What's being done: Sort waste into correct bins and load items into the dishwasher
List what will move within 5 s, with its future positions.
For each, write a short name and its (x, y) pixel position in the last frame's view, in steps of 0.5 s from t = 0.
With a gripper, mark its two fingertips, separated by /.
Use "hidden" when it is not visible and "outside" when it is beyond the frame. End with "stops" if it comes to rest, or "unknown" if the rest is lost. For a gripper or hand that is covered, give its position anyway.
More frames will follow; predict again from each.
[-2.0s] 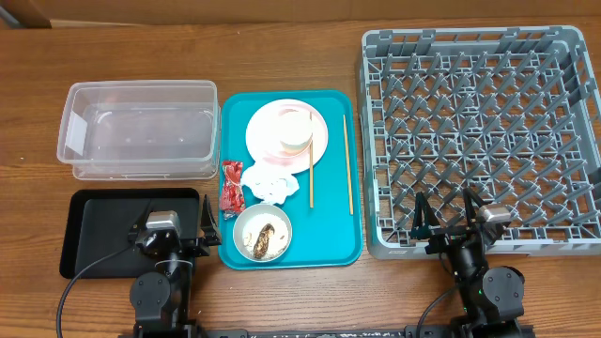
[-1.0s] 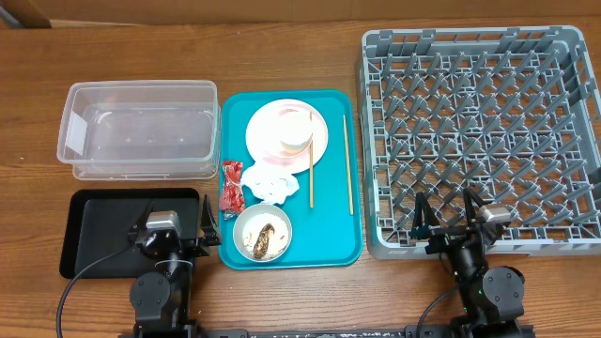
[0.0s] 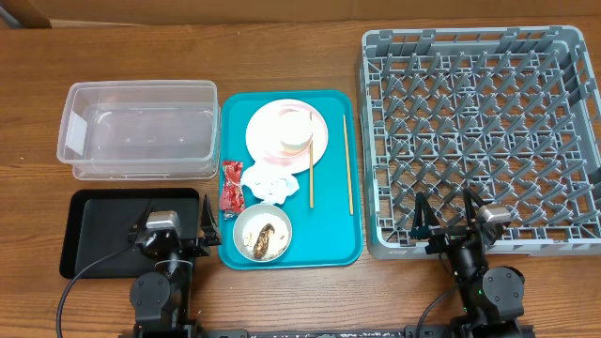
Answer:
robot's left gripper: (156, 201)/(206, 197) (156, 201)/(206, 197) (156, 201)/(206, 197) (156, 201)/(206, 197) (155, 201)/(205, 196) (166, 195)/(218, 201) (180, 223)/(232, 231) (213, 210)/(223, 210) (230, 225)/(230, 225) (278, 225)/(292, 226) (285, 233)/(298, 235)

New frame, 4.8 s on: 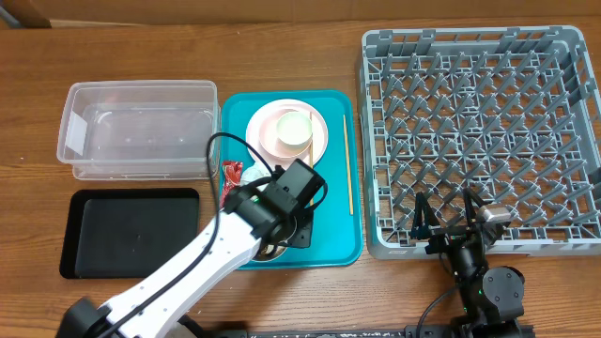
grey-white bowl: (262, 232) (262, 232) (263, 230) (263, 228) (257, 223) (218, 217) (173, 211) (147, 213) (133, 221) (128, 219) (125, 215)
brown food scrap: (264, 240) (264, 240) (265, 239) (264, 238) (254, 235) (215, 227) (171, 219) (147, 224) (133, 235) hidden hidden
white rice: (263, 236) (263, 236) (263, 235) (263, 233) (257, 229) (218, 223) (173, 216) (148, 223) (135, 239) (136, 246) (140, 251)
robot's left gripper: (284, 230)/(299, 232) (286, 236)/(297, 237) (289, 235)/(296, 236) (289, 236)/(289, 236) (288, 227)/(288, 227) (248, 211)/(248, 211) (190, 191)/(190, 191) (151, 199)/(152, 199) (132, 211)/(132, 211) (115, 209)/(115, 208) (118, 205)/(118, 205)

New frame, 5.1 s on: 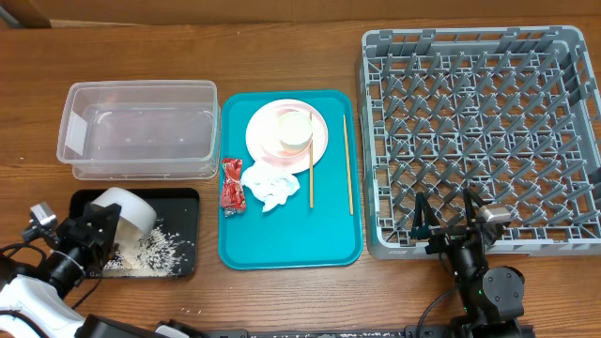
grey-white bowl: (125, 214) (124, 205) (124, 197) (130, 194) (135, 192) (155, 193) (208, 198) (263, 216) (283, 228) (283, 230) (284, 233)
robot's left gripper: (118, 205)/(118, 205) (123, 203)/(123, 202) (118, 195)/(118, 195) (124, 191)/(124, 191) (125, 187)/(125, 187) (141, 191)/(141, 191) (207, 175)/(207, 175) (293, 218)/(293, 218) (308, 238)/(309, 238) (299, 232)/(307, 234) (244, 188)/(263, 187)

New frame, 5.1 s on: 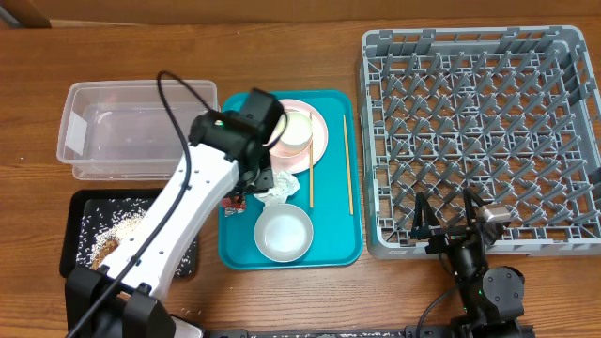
red wrapper: (232, 185) (232, 185) hidden hidden hidden hidden hidden hidden hidden (143, 136) (142, 136)
robot's left gripper: (235, 188)/(254, 185) (233, 203)/(252, 200) (231, 201)/(248, 198) (228, 206)/(244, 204) (230, 204)/(243, 202) (233, 205)/(242, 203) (234, 202)/(235, 202) (230, 143)/(231, 143) (154, 114)/(154, 114) (149, 124)/(150, 123) (145, 125)/(168, 97)

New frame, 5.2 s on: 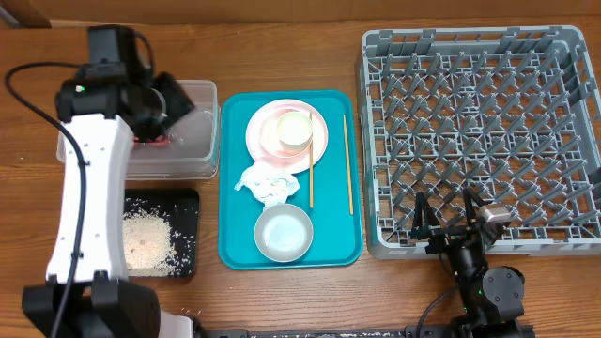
crumpled white napkin: (268, 184) (268, 184) (268, 184) (268, 186) (269, 189) (269, 190) (270, 190) (270, 191) (271, 191) (270, 192) (238, 174)
robot's left gripper: (176, 119)/(195, 104) (246, 146)/(275, 141) (263, 163)/(290, 160) (256, 174)/(281, 172) (248, 191)/(273, 189) (249, 195)/(272, 194) (250, 195)/(272, 194) (254, 194)/(273, 194) (262, 196)/(272, 196) (265, 200)/(266, 200) (239, 176)/(239, 176)

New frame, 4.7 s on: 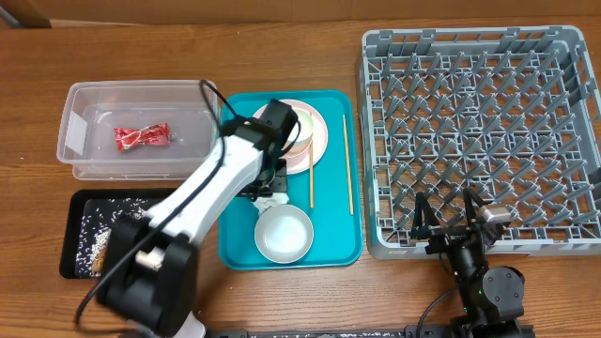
red wrapper: (142, 136) hidden hidden hidden hidden hidden (130, 124) stops
crumpled white napkin: (269, 192) (218, 162) (167, 132) (168, 137) (169, 141) stops
wooden chopstick: (311, 160) (311, 160) (311, 160) (311, 160) (311, 160) (311, 160) (311, 160) (311, 160) (311, 160) (316, 163) (340, 170)
robot's left gripper: (260, 191)/(261, 191) (209, 160)/(209, 160) (160, 132)/(161, 132) (167, 140)/(174, 135) (162, 140)/(187, 123) (215, 143)/(238, 124) (270, 133)/(288, 126) (273, 125)/(287, 120) (272, 130)/(283, 126) (277, 135)/(288, 130) (284, 133)/(284, 133)
robot's right gripper: (419, 193)/(464, 189) (419, 193)/(464, 189) (419, 193)/(464, 189) (419, 193)/(464, 189) (419, 193)/(464, 189) (419, 193)/(464, 189) (416, 195)/(460, 189) (430, 197)/(476, 192) (434, 182)/(483, 181) (439, 183)/(490, 186) (440, 187)/(490, 191)

